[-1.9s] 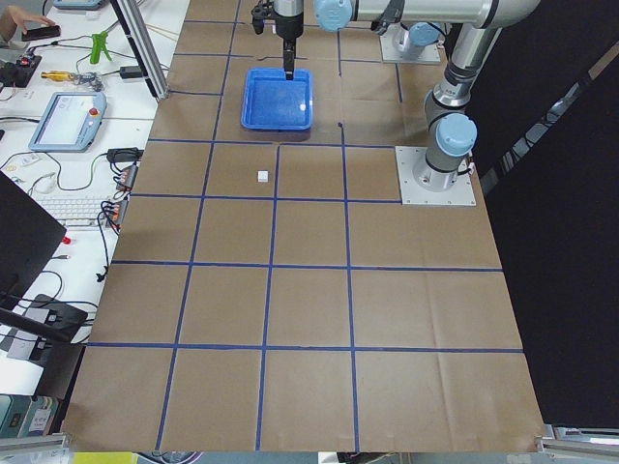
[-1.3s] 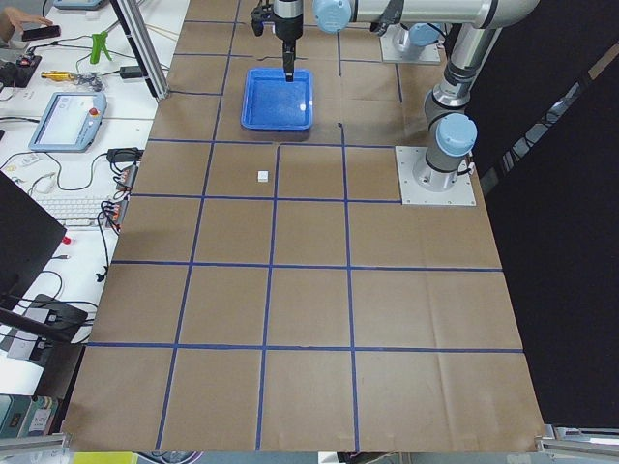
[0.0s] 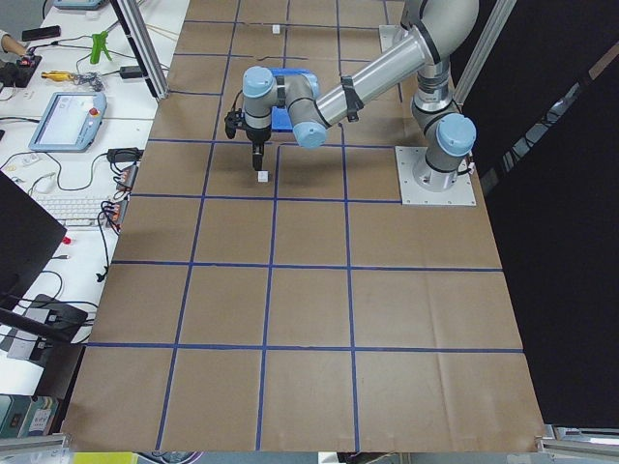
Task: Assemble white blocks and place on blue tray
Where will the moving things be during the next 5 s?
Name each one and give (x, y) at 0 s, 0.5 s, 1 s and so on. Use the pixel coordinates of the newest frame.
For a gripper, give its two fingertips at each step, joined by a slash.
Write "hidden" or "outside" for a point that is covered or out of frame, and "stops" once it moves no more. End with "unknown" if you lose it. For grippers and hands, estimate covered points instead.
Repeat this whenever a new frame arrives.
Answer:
white block: (263, 176) (263, 176) (261, 173) (260, 170) (262, 157) (273, 120) (280, 94) (280, 97) stops
robot's left gripper: (258, 169)/(260, 149) (258, 181)/(264, 162) (263, 184)/(268, 166) (260, 177)/(263, 169) (258, 142)/(263, 137) (270, 103)/(278, 101) (277, 97)/(285, 97) (277, 102)/(285, 102) (277, 104)/(286, 104) (272, 99)/(290, 100) (269, 69)/(293, 69)
robot's right gripper: outside outside outside outside outside (279, 8)/(260, 8) (282, 21)/(264, 22) (285, 28)/(267, 29) (283, 29)/(267, 29) stops

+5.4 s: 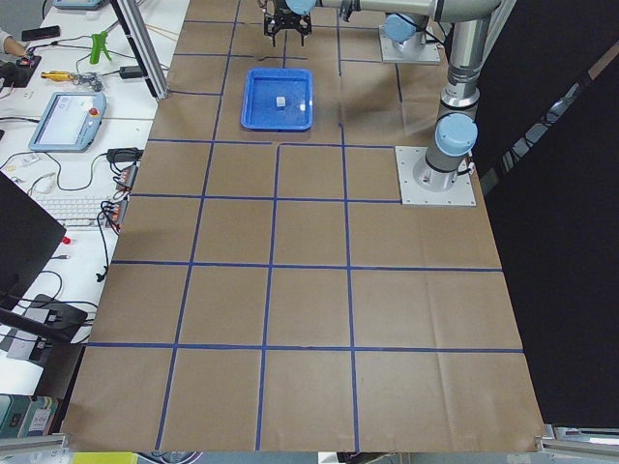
white block: hidden hidden hidden hidden (271, 76) (273, 86) (275, 92) (278, 94) (279, 95) stops
robot's left gripper: (276, 47)/(302, 46) (280, 41)/(306, 39) (276, 52)/(300, 43) (280, 59)/(293, 43) (285, 60)/(288, 40) (289, 64)/(291, 44) (290, 66)/(293, 46) (294, 66)/(298, 47) stops
robot's right gripper: (277, 21)/(269, 21) (278, 22)/(270, 22) (279, 41)/(270, 41) (279, 62)/(270, 61) (277, 80)/(269, 79) (279, 90)/(271, 89) (282, 95)/(274, 94) (284, 96)/(276, 95) stops

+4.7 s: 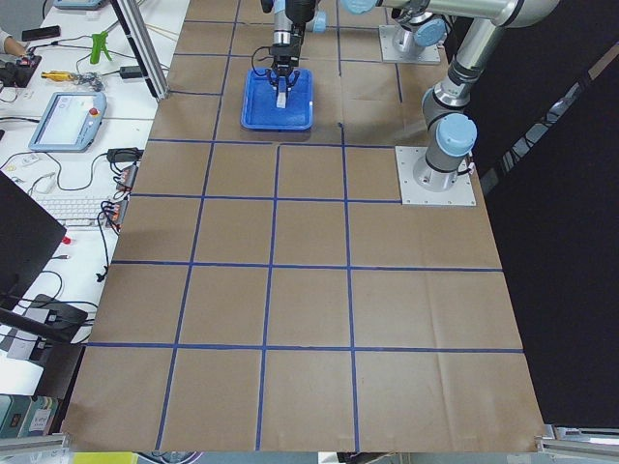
robot's right gripper: (287, 98)/(279, 98) (288, 98)/(280, 98) (288, 99)/(280, 98) (288, 99)/(280, 98) (288, 99)/(279, 98) (287, 99)/(279, 98) (289, 99)/(278, 98) (291, 97)/(275, 96) (288, 83)/(268, 80) (288, 54)/(271, 48) (286, 19)/(277, 8)

